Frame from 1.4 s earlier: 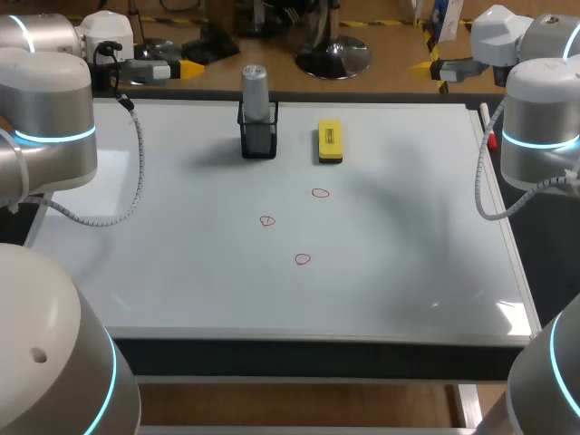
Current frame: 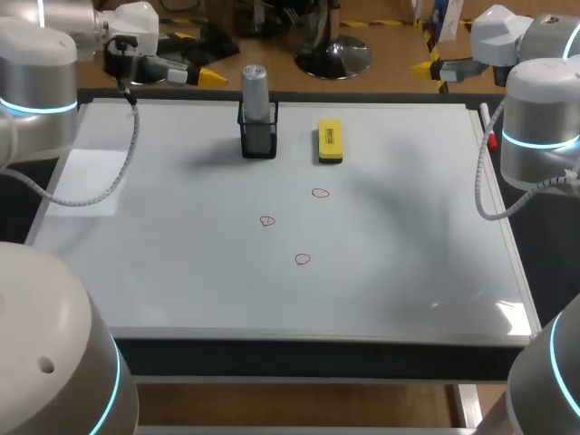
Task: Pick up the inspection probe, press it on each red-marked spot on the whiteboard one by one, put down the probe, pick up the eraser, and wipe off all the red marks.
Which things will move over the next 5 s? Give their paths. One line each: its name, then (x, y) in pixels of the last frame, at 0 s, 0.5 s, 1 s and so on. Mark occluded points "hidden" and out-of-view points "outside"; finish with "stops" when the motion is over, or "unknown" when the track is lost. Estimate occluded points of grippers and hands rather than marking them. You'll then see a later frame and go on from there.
silver cylindrical probe: (256, 109) (256, 109) (256, 109) (256, 109) (256, 109) (256, 109) (256, 109) (258, 109) (258, 101) (256, 84) (253, 66)
robot's left gripper: (210, 59) (226, 66) (239, 78) (253, 87) (265, 88) (273, 92) (274, 91) (272, 94) (271, 84) (269, 68) (267, 46)

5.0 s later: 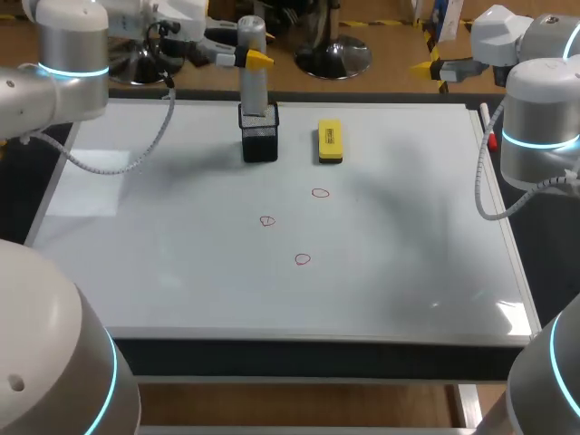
silver cylindrical probe: (253, 66) (218, 71) (184, 75) (159, 84) (150, 99) (142, 112) stops
robot's left gripper: (267, 46) (236, 33) (195, 46) (166, 64) (153, 79) (152, 89) stops
robot's right gripper: (439, 49) (439, 49) (439, 49) (439, 49) (439, 49) (439, 49) (439, 49) (416, 66) (389, 76) (376, 89) (372, 88)

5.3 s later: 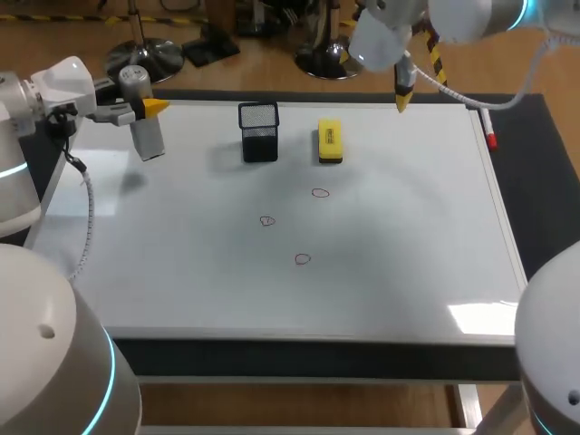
yellow eraser: (330, 141) (330, 141) (330, 141) (330, 141) (330, 141) (345, 137) (364, 132) (400, 142) (426, 160) (440, 179) (443, 180)
robot's right gripper: (371, 87) (355, 114) (339, 135) (336, 140) (333, 142) (333, 140) (362, 129) (405, 140) (431, 160) (444, 180) (446, 181)

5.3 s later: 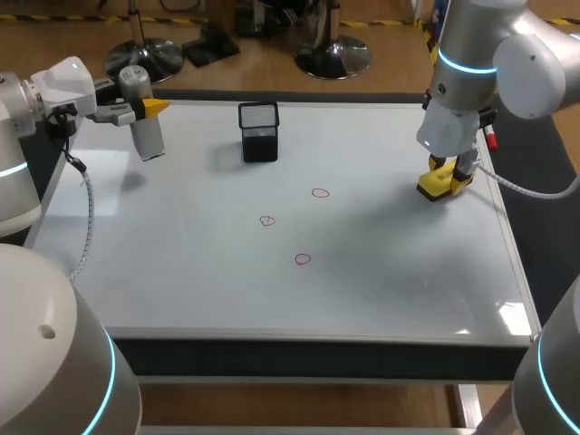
silver cylindrical probe: (142, 113) (159, 123) (188, 147) (212, 160) (234, 170) (256, 179) (260, 179) (261, 179) (258, 177) (236, 173) (196, 178)
robot's left gripper: (152, 91) (166, 97) (200, 125) (226, 147) (251, 158) (268, 159) (274, 161) (275, 161) (274, 160) (250, 153) (208, 155)

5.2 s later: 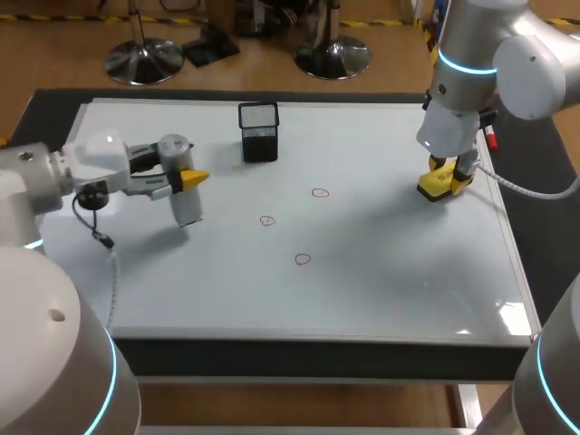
silver cylindrical probe: (180, 180) (146, 192) (126, 199) stops
yellow eraser: (444, 180) (444, 180) (444, 180) (421, 183) (392, 187) (362, 191) (310, 202) (265, 212) (249, 215) (253, 216) (266, 216)
robot's left gripper: (191, 159) (154, 168) (132, 175) stops
robot's right gripper: (446, 181) (446, 181) (446, 181) (446, 181) (430, 181) (364, 189) (303, 203) (262, 209) (250, 213) (253, 215) (265, 215)

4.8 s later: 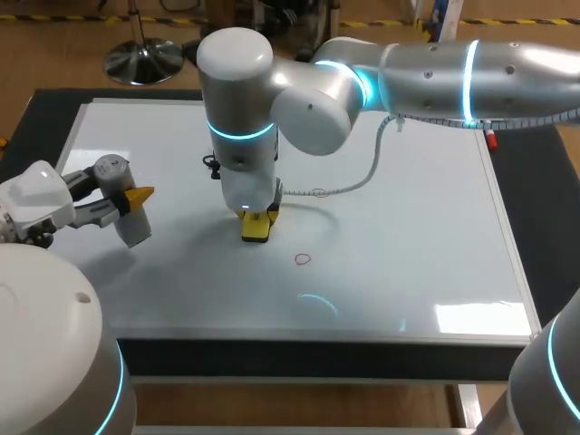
silver cylindrical probe: (123, 200) (123, 200) (123, 200) (123, 200) (123, 200) (127, 199) (146, 193) (165, 187) (197, 178) (246, 164) (270, 157)
yellow eraser: (257, 217) (280, 215) (299, 207) (364, 182) (427, 187) (451, 197) stops
robot's left gripper: (131, 176) (131, 176) (131, 176) (131, 176) (131, 176) (131, 176) (131, 176) (152, 170) (206, 155) (259, 146) (297, 136)
robot's right gripper: (258, 217) (280, 214) (298, 207) (364, 178) (432, 187) (454, 198) stops

